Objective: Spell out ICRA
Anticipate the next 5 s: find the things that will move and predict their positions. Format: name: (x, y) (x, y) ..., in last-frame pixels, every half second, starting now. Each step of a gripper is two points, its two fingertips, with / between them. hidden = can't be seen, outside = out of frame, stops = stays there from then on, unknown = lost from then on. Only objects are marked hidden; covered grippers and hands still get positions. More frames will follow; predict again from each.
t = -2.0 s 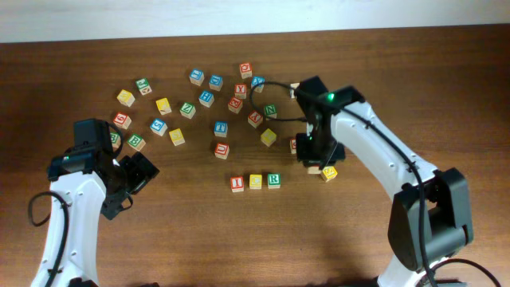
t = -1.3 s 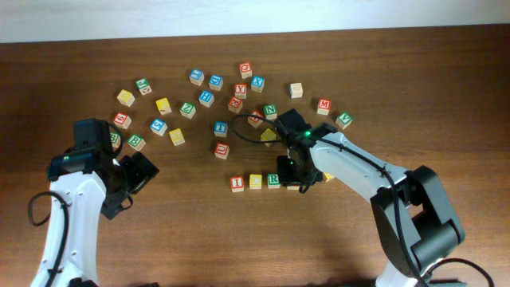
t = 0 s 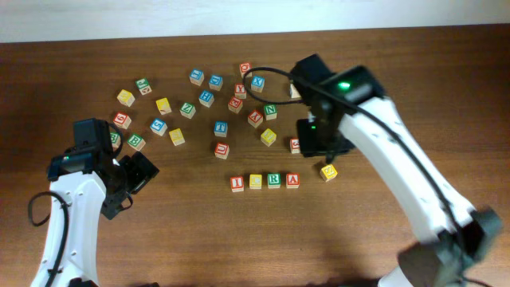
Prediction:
red letter A block: (292, 181) (292, 181) (292, 181) (292, 181) (292, 181) (292, 181) (292, 181) (292, 181) (289, 181) (284, 182) (280, 182)
yellow letter block: (328, 172) (328, 172) (328, 172) (328, 172) (328, 172) hidden (335, 139) hidden hidden (335, 139) (335, 139)
robot's left gripper: (122, 205)/(152, 175) (122, 205)/(152, 175) (122, 205)/(152, 175) (124, 205)/(153, 175) (144, 202)/(172, 175) (151, 201)/(182, 176) (183, 188)/(185, 187) (212, 194)/(212, 194) (228, 193)/(228, 193) (231, 187)/(233, 187) (235, 187)/(236, 187)
robot's right gripper: (309, 152)/(329, 150) (383, 150)/(435, 157) (362, 149)/(409, 157) (346, 197)/(347, 197) (330, 192)/(330, 192) (328, 151)/(331, 152) (318, 176)/(341, 181) (313, 184)/(313, 184) (306, 182)/(307, 182) (291, 181)/(291, 181) (287, 181)/(287, 181)

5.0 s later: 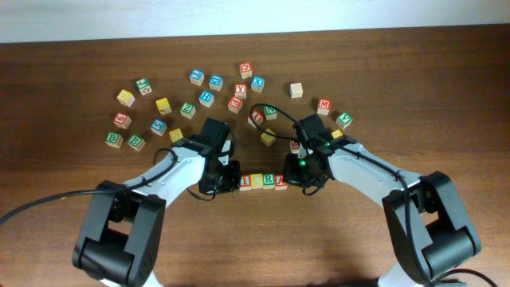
robot's left gripper: (235, 187)/(236, 187) (235, 189)/(235, 188) (232, 190)/(232, 190) (230, 194)/(230, 194) (227, 172)/(227, 172) (255, 156)/(255, 156) (252, 165)/(252, 165) (254, 169)/(254, 169) stops
robot's right gripper: (287, 181)/(287, 181) (288, 184)/(288, 184) (288, 185)/(288, 185) (288, 187)/(288, 187) (318, 173)/(327, 177) (310, 169)/(337, 181) stops

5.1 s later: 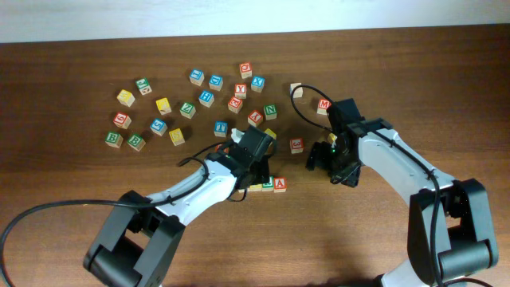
robot's left gripper: (255, 170)/(255, 170) (255, 170)/(255, 170) (256, 171)/(256, 171) (228, 161)/(228, 161) (240, 169)/(240, 169) (244, 174)/(244, 174) (245, 174)/(245, 174) (239, 194)/(239, 194) (242, 203)/(242, 203) (240, 198)/(240, 198) (243, 202)/(243, 202)
robot's right gripper: (309, 168)/(337, 180) (309, 168)/(337, 180) (309, 168)/(337, 180) (310, 169)/(337, 181) (310, 169)/(337, 181) (310, 169)/(337, 181) (310, 169)/(337, 181) (310, 169)/(337, 181) (310, 169)/(337, 181) (310, 169)/(337, 181) (319, 174)/(327, 177)

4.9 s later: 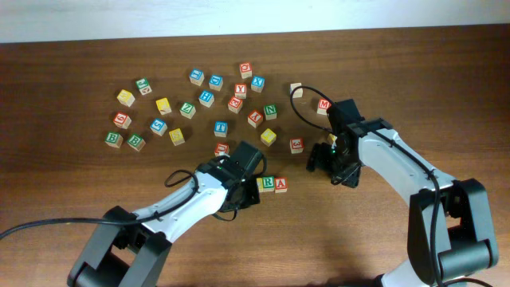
robot's left gripper: (245, 199)/(245, 199) (220, 187)/(220, 187) (231, 184)/(231, 184) (235, 184)/(235, 184) (226, 187)/(226, 187) (199, 188)/(199, 188) (195, 189)/(195, 189) (195, 189)/(195, 189) (195, 189)/(195, 189) (198, 189)/(198, 189) (228, 185)/(228, 185)
robot's right gripper: (310, 170)/(337, 181) (303, 180)/(303, 180) (290, 188)/(290, 188) (289, 190)/(289, 190) (288, 211)/(288, 211) (282, 203)/(283, 203) (282, 201)/(282, 201) (281, 198)/(281, 198) (281, 196)/(281, 196) (283, 203)/(283, 203) (295, 179)/(295, 179)

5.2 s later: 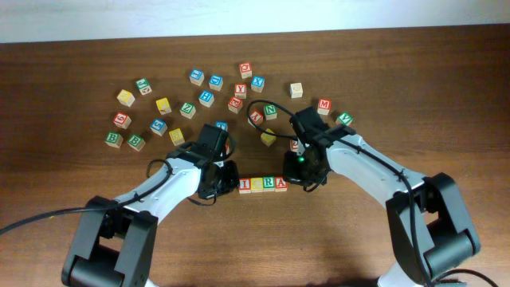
robot's left gripper: (231, 186)/(231, 186) (235, 187)/(235, 187) (234, 188)/(234, 188) (229, 189)/(229, 189) (232, 187)/(232, 187) (222, 192)/(222, 192) (201, 194)/(201, 194) (178, 203)/(218, 192) stops
robot's right gripper: (290, 181)/(290, 181) (288, 185)/(288, 185) (287, 186)/(287, 186) (286, 187)/(287, 187) (285, 186)/(286, 186) (291, 191)/(291, 191) (349, 205)/(349, 205) (342, 220)/(383, 227) (354, 199)/(393, 202) (348, 180)/(389, 171) (356, 174)/(397, 169)

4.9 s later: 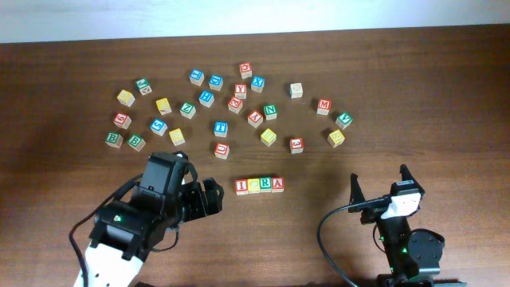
robot's left gripper: (178, 203)/(218, 192) (178, 203)/(218, 192) (178, 203)/(218, 192) (178, 203)/(218, 192) (171, 204)/(211, 193) (129, 250)/(169, 227) (138, 178)/(182, 184) (127, 170)/(175, 176) (126, 183)/(168, 179) stops

